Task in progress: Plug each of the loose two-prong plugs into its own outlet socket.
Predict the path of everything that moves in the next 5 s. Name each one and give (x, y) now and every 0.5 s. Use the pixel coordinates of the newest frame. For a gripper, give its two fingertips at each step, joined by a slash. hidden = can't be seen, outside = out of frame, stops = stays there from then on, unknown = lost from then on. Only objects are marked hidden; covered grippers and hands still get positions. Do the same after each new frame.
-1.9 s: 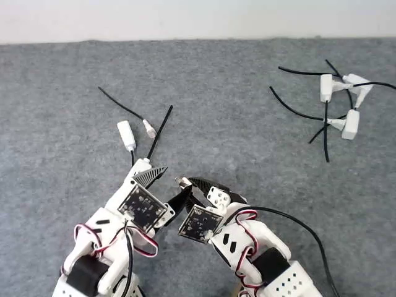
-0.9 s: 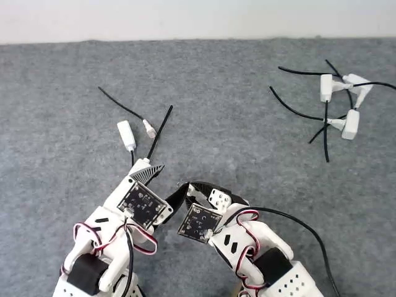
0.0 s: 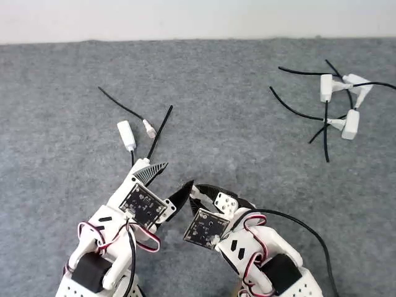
white two-prong plug with black cord: (196, 194) hidden hidden hidden (174, 213) (174, 213) hidden hidden hidden hidden hidden
left gripper: (168, 162)/(194, 179) (167, 161)/(193, 178) (162, 165)/(187, 180) (156, 166)/(181, 181) (123, 156)/(150, 162) (76, 145)/(106, 140) (75, 146)/(104, 140) (74, 147)/(104, 140) (74, 147)/(104, 140) (80, 146)/(110, 141) (109, 144)/(138, 145)
right gripper: (189, 196)/(195, 184) (187, 195)/(193, 183) (181, 187)/(186, 177) (176, 181)/(180, 174) (174, 192)/(178, 185) (168, 212)/(175, 199) (168, 219)/(177, 203) (169, 221)/(177, 205) (170, 220)/(177, 206) (173, 218)/(179, 206) (178, 210)/(184, 197)

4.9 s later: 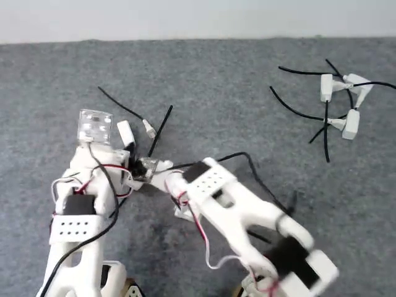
left gripper: (104, 142)/(134, 142) (127, 152)/(155, 159) (128, 147)/(156, 155) (137, 151)/(164, 162) (146, 157)/(171, 172) (150, 161)/(176, 178) (162, 163)/(186, 181) (165, 164)/(188, 182) (168, 165)/(191, 184) stops
right gripper: (178, 213)/(184, 200) (178, 197)/(183, 185) (176, 190)/(181, 178) (175, 188)/(180, 177) (174, 188)/(180, 177) (174, 188)/(179, 177) (175, 189)/(180, 178) stops

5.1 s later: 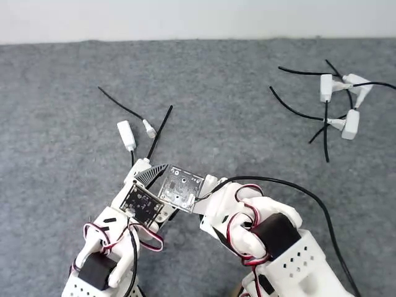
left gripper: (169, 164)/(191, 183) (160, 161)/(184, 179) (152, 159)/(177, 175) (102, 154)/(132, 157) (44, 153)/(75, 146) (0, 158)/(28, 140) (0, 161)/(22, 140) (0, 163)/(24, 143) stops
right gripper: (173, 192)/(179, 181) (175, 190)/(180, 179) (176, 189)/(182, 178) (161, 171)/(166, 160) (137, 163)/(141, 152) (139, 175)/(146, 165) (140, 178)/(147, 168) (145, 183)/(153, 173) (141, 179)/(149, 170) stops

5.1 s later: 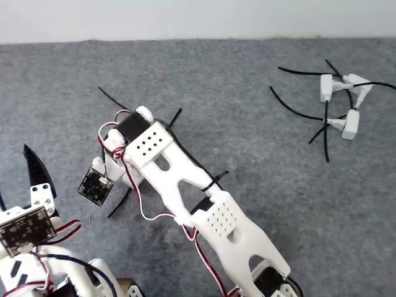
white outlet socket with black cord: (137, 173) (137, 173) (137, 173) hidden hidden (148, 178) (146, 180) (145, 183) (148, 182) (153, 174) hidden
left gripper: (0, 164)/(24, 144) (0, 164)/(24, 144) (0, 164)/(24, 144) (0, 162)/(25, 143) (0, 161)/(27, 142) (6, 159)/(37, 142) (4, 164)/(33, 146) (0, 173)/(16, 151) (0, 180)/(3, 155) (0, 182)/(6, 157) (0, 181)/(10, 157)
right gripper: (144, 179)/(152, 170) (143, 179)/(151, 170) (142, 179)/(150, 170) (138, 182)/(150, 170) (135, 186)/(150, 171) (130, 123)/(142, 93) (131, 146)/(142, 116) (137, 193)/(149, 170) (142, 193)/(156, 173) (149, 180)/(159, 163) (155, 159)/(164, 142)

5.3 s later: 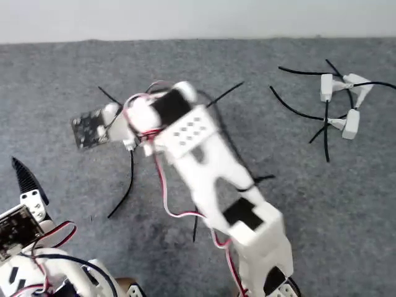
white two-prong plug with black cord: hidden hidden (319, 145) (321, 120) hidden hidden (322, 98) stops
left gripper: (0, 180)/(12, 157) (0, 180)/(15, 157) (0, 179)/(14, 156) (0, 174)/(21, 153) (0, 168)/(28, 150) (58, 153)/(90, 148) (81, 146)/(111, 144) (94, 141)/(122, 142) (106, 136)/(133, 140) (116, 137)/(131, 141) (116, 137)/(131, 141)
right gripper: (158, 146)/(166, 129) (231, 107)/(243, 92) (328, 127)/(345, 121) (330, 113)/(350, 110) (321, 88)/(345, 87) (268, 97)/(292, 88) (246, 116)/(268, 105) (244, 114)/(266, 103) (242, 113)/(264, 102) (251, 110)/(273, 100) (250, 115)/(272, 106)

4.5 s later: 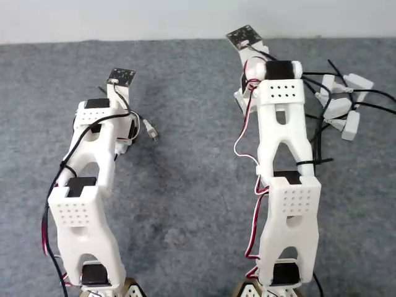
white outlet socket with black cord: (123, 139) (123, 139) hidden hidden hidden hidden (173, 211) (173, 205) (174, 201) stops
left gripper: (116, 137)/(131, 141) (116, 137)/(131, 141) (127, 155)/(139, 164) (141, 175)/(149, 189) (150, 184)/(156, 201) (160, 194)/(163, 212) (162, 196)/(165, 215) (132, 170)/(149, 181) (103, 149)/(131, 153) (79, 149)/(109, 146) (59, 152)/(88, 144)
right gripper: (251, 110)/(273, 100) (250, 115)/(272, 106) (249, 117)/(272, 107) (249, 117)/(272, 108) (249, 117)/(272, 108) (249, 117)/(272, 108) (249, 118)/(272, 108) (249, 118)/(272, 108) (249, 114)/(272, 105) (245, 99)/(269, 89) (187, 91)/(211, 76)

